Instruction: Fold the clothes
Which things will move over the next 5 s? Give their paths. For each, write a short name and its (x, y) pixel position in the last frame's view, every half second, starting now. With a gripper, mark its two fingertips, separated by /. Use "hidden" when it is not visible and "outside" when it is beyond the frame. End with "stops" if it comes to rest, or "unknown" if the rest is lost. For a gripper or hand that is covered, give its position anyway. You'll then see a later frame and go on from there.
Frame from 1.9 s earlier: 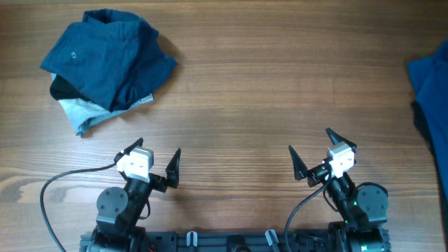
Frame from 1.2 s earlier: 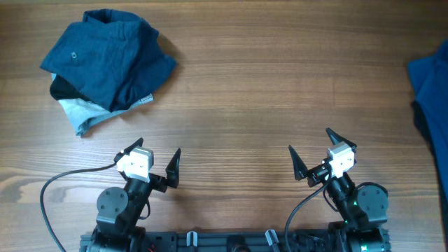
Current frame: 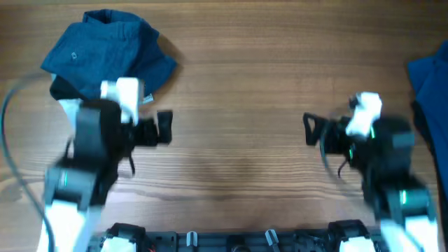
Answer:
blue short-sleeved shirt: (435, 105) (435, 105) (435, 105) (435, 105) (418, 110) (385, 118) (347, 124) (308, 130) (308, 130) (274, 122) (264, 121)
robot's left gripper: (130, 113)/(170, 116) (137, 99)/(176, 99) (139, 101)/(177, 101) (139, 101)/(177, 101) (140, 101)/(177, 101) (125, 85)/(168, 86) (119, 90)/(163, 93) (219, 88)/(219, 88) (237, 108)/(237, 108) (179, 106)/(179, 106) (160, 90)/(172, 90)
robot's right gripper: (306, 117)/(340, 119) (371, 57)/(398, 76) (414, 82)/(429, 102) (418, 94)/(429, 107) (441, 62)/(441, 62) (278, 61)/(279, 61) (261, 68)/(289, 71) (303, 68)/(328, 77) (302, 73)/(328, 82) (311, 70)/(340, 81) (302, 95)/(321, 103)

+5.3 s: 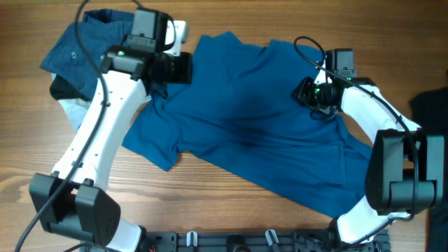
blue short-sleeved shirt: (258, 120) (258, 121) (260, 122) (252, 125) (252, 125) (252, 125) (265, 114) (276, 107) (278, 107) stops
robot's left gripper: (189, 68)/(193, 69) (213, 84)/(218, 86) (203, 93)/(212, 95) (196, 85)/(216, 91) (192, 78)/(216, 86) stops
robot's right gripper: (292, 95)/(303, 101) (313, 75)/(318, 79) (270, 67)/(273, 70) (302, 51)/(313, 61) (365, 137)/(381, 162) (374, 150)/(383, 173) (392, 140)/(392, 140) (415, 85)/(426, 110) (362, 85)/(372, 102) (352, 98)/(355, 101) (373, 96)/(382, 107)

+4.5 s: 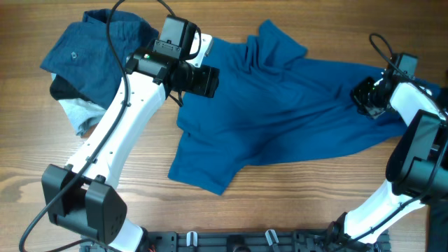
blue short-sleeved shirt: (280, 108) (281, 108) (282, 108) (285, 110) (293, 117) (298, 120) (298, 120) (278, 112) (265, 104) (265, 100) (266, 98)
robot's left gripper: (192, 77)/(217, 84) (192, 77)/(217, 84) (192, 77)/(217, 85) (191, 77)/(217, 85) (181, 79)/(210, 86) (202, 63)/(212, 67) (223, 81)/(223, 81) (161, 71)/(162, 71) (171, 41)/(194, 44) (183, 48)/(209, 54) (160, 47)/(203, 55)
robot's right gripper: (353, 100)/(354, 101) (371, 95)/(383, 109) (367, 111)/(367, 111) (402, 152)/(403, 153) (437, 179)/(438, 183) (421, 130)/(431, 150) (380, 112)/(392, 127) (363, 104)/(378, 119) (365, 92)/(367, 94) (356, 50)/(359, 58) (433, 62)/(444, 85)

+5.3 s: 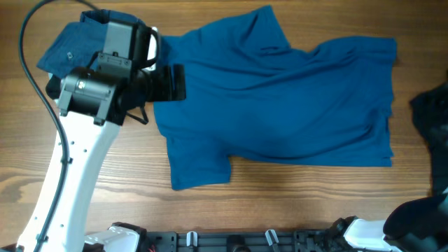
blue short-sleeved shirt: (266, 98) (266, 98) (266, 98) (266, 97) (267, 97) (272, 98) (274, 102) (274, 101) (280, 97) stops
robot's left gripper: (141, 82)/(183, 81) (145, 123)/(182, 116) (148, 129)/(184, 121) (180, 187)/(211, 181) (195, 187)/(195, 187) (172, 157)/(172, 157) (164, 143)/(165, 143) (164, 140)/(165, 140) (195, 95)/(197, 95) (164, 94)/(195, 98) (178, 120)/(194, 122)
robot's right gripper: (419, 101)/(434, 127) (377, 152)/(385, 165) (386, 158)/(386, 159) (397, 145)/(397, 145) (395, 145)/(395, 145) (408, 158)/(408, 159) (414, 161)/(414, 161) (415, 162)/(415, 163) (409, 140)/(411, 143) (389, 137)/(403, 159) (374, 147)/(388, 168)

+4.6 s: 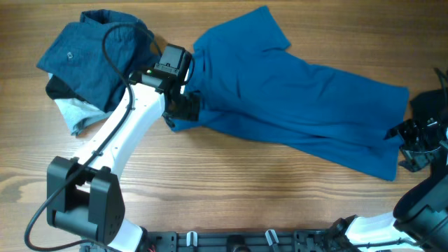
blue short-sleeved shirt: (281, 97) (281, 97) (280, 96) (279, 96) (279, 98) (286, 101) (290, 103) stops
robot's left gripper: (163, 109)/(193, 113) (179, 119)/(190, 121) (162, 84)/(162, 84) (162, 77)/(162, 77) (162, 77)/(162, 77) (167, 94)/(179, 94) (201, 111)/(202, 112) (182, 86)/(182, 86) (160, 75)/(188, 80) (204, 38)/(228, 46) (182, 91)/(201, 94)
robot's right gripper: (385, 141)/(400, 163) (374, 146)/(388, 168) (375, 145)/(390, 165) (375, 162)/(385, 173) (380, 169)/(391, 183) (413, 176)/(413, 177) (411, 176)/(412, 177) (411, 177)/(412, 179) (402, 140)/(414, 157) (374, 85)/(392, 99) (370, 118)/(389, 140)

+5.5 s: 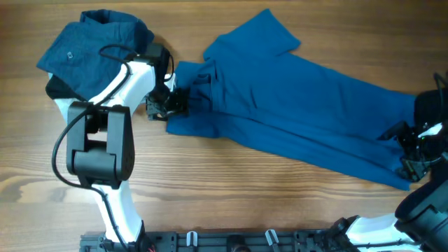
blue short-sleeved shirt: (290, 104) (281, 111) (270, 118) (270, 118) (270, 118) (270, 118) (270, 119) (270, 124) (270, 127) (270, 131) (265, 145)
robot's left gripper: (169, 120)/(187, 116) (168, 142)/(168, 142) (150, 160)/(161, 157) (137, 133)/(169, 124) (180, 51)/(212, 54) (200, 48)/(226, 53) (220, 57)/(220, 57) (207, 54)/(207, 54) (205, 78)/(205, 78) (202, 78)/(202, 78) (183, 106)/(183, 106)
robot's right gripper: (378, 141)/(396, 170) (394, 164)/(403, 179) (397, 152)/(412, 177) (402, 113)/(418, 139) (392, 98)/(411, 121) (359, 103)/(382, 122) (361, 101)/(383, 121) (385, 72)/(405, 87) (379, 81)/(398, 95) (396, 98)/(397, 99) (415, 138)/(415, 138)

